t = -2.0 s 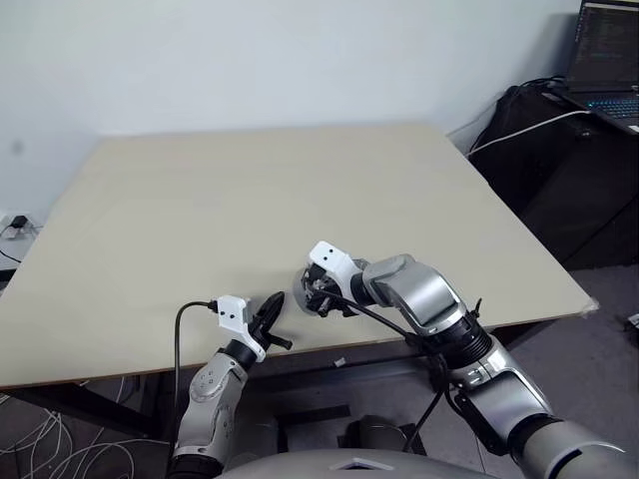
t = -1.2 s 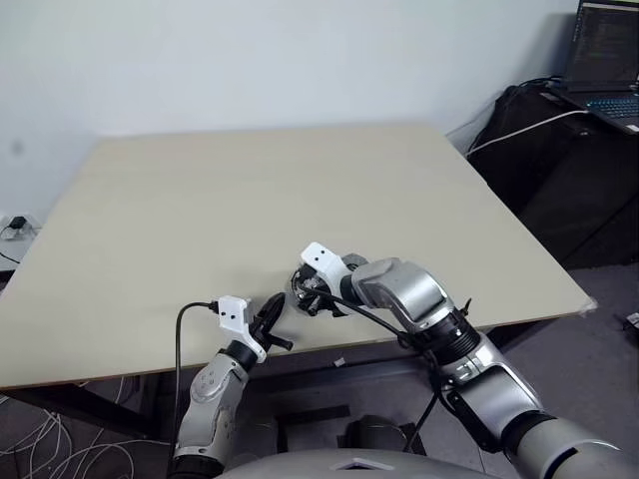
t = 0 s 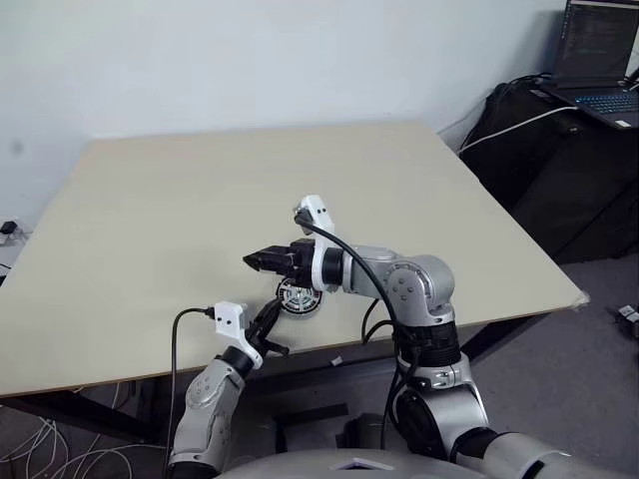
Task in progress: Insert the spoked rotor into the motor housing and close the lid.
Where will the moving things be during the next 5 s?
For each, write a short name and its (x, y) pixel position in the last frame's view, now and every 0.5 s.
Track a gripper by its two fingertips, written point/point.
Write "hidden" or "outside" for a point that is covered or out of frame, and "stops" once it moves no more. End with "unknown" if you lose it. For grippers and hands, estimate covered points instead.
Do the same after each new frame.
gray housing lid: hidden (327, 267) (325, 267) (321, 267) (309, 273) (297, 284) (297, 288) stops
left gripper: (278, 298)/(281, 300) (270, 308)/(273, 309) (273, 307)/(276, 309) (270, 308)/(273, 309) stops
right gripper: (243, 258)/(250, 262) (335, 204)/(340, 202) (345, 258)/(350, 255) (323, 259)/(327, 256) (307, 268)/(312, 262) (294, 280)/(300, 271) (287, 280)/(297, 269) (277, 290)/(297, 267) (287, 300)/(304, 270) stops

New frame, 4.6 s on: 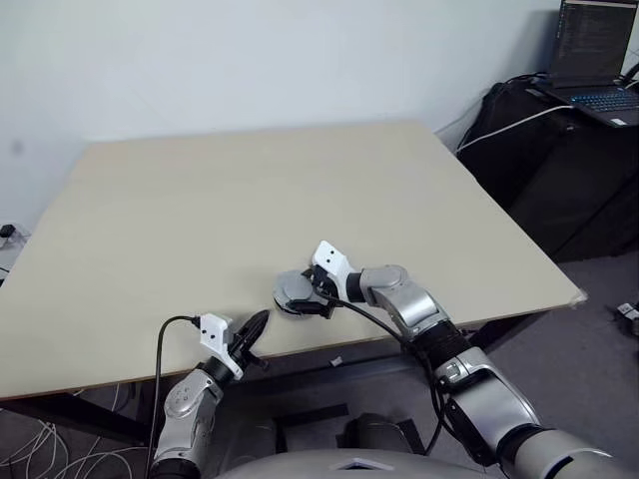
left gripper: (267, 309)/(270, 311) (267, 310)/(270, 312) (267, 311)/(270, 313) (268, 311)/(271, 313) (269, 311)/(272, 312) (270, 309)/(273, 311) (271, 310)/(274, 311) (269, 308)/(272, 309) (269, 292)/(273, 293) (276, 270)/(280, 272) (284, 273)/(286, 276)

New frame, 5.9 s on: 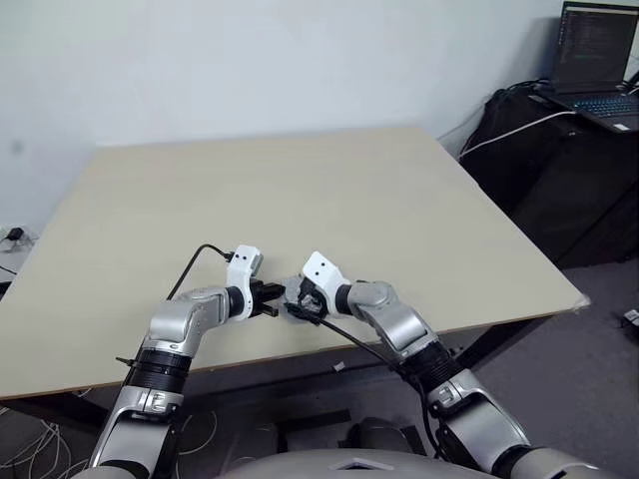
right gripper: (284, 304)/(303, 278) (281, 303)/(302, 278) (285, 299)/(307, 270) (318, 279)/(347, 276) (313, 285)/(339, 291) (305, 288)/(329, 298) (299, 289)/(319, 304) (298, 288)/(318, 304) (297, 286)/(317, 304) (297, 282)/(316, 303) (291, 285)/(310, 306)

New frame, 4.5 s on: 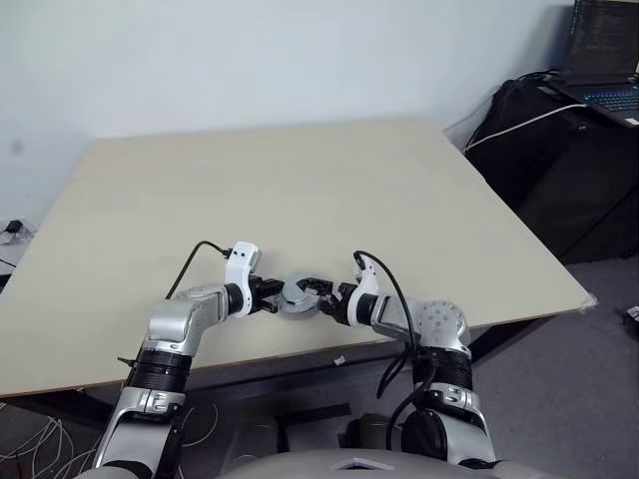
round gray motor housing: (299, 298) (296, 298) (297, 298) (292, 299) (290, 301) (291, 299) (295, 293) (299, 287) (285, 280) (269, 273) (260, 278)
gray housing lid: (299, 292) (296, 293) (297, 292) (292, 293) (290, 295) (291, 293) (295, 288) (299, 282) (285, 275) (269, 267) (260, 272)
left gripper: (284, 282)/(285, 285) (280, 282)/(281, 285) (281, 282)/(282, 285) (278, 281)/(279, 284) (279, 280)/(280, 283) (274, 281)/(276, 284) (263, 287)/(266, 291) (253, 293)/(256, 297) (247, 289)/(254, 301) (248, 287)/(261, 306) (243, 280)/(257, 301)
right gripper: (297, 282)/(316, 303) (291, 285)/(310, 306) (292, 283)/(311, 303) (294, 290)/(305, 305) (293, 293)/(304, 308) (294, 290)/(305, 305) (299, 284)/(309, 300) (304, 278)/(313, 294) (291, 270)/(301, 287) (276, 262)/(287, 280) (267, 267)/(280, 285)

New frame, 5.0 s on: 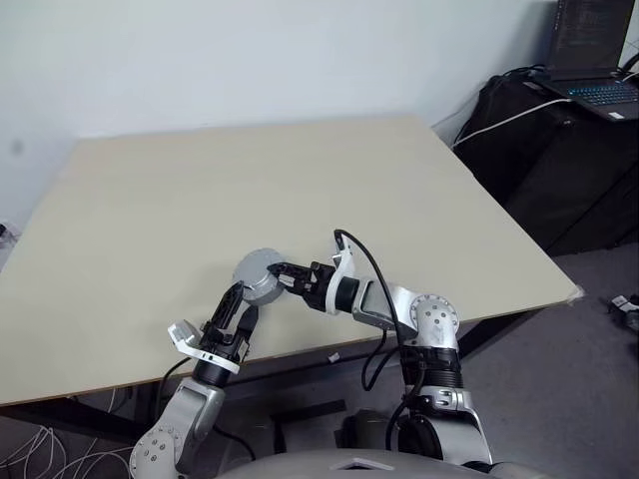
round gray motor housing: (260, 278) (260, 286) (258, 289) (258, 290) (258, 292) (217, 279) (177, 266) (167, 270) (172, 265) (175, 264) (175, 269)
gray housing lid: (260, 272) (260, 281) (258, 284) (258, 286) (258, 288) (217, 275) (177, 262) (167, 266) (172, 261) stops
left gripper: (243, 280)/(257, 301) (243, 276)/(256, 300) (246, 281)/(253, 300) (246, 282)/(253, 301) (245, 283)/(252, 301) (204, 272)/(211, 291) (166, 259)/(174, 277) (157, 263)/(165, 278) (162, 257)/(169, 273) (164, 252)/(173, 273) (168, 261)/(178, 282)
right gripper: (267, 267)/(280, 285) (265, 275)/(278, 293) (264, 278)/(277, 296) (262, 278)/(277, 297) (261, 274)/(280, 297) (281, 273)/(295, 290) (278, 289)/(286, 298) (281, 292)/(287, 299) (283, 292)/(290, 300) stops

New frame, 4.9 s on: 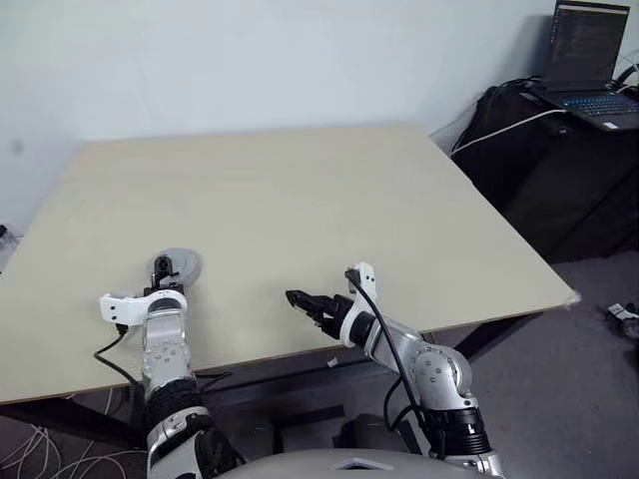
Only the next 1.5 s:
left gripper: (162, 255)/(174, 279) (195, 284)/(197, 294) (191, 276)/(234, 272) (215, 291)/(256, 296)
right gripper: (286, 292)/(292, 300) (295, 290)/(301, 297) (323, 284)/(357, 272) (330, 296)/(366, 279)

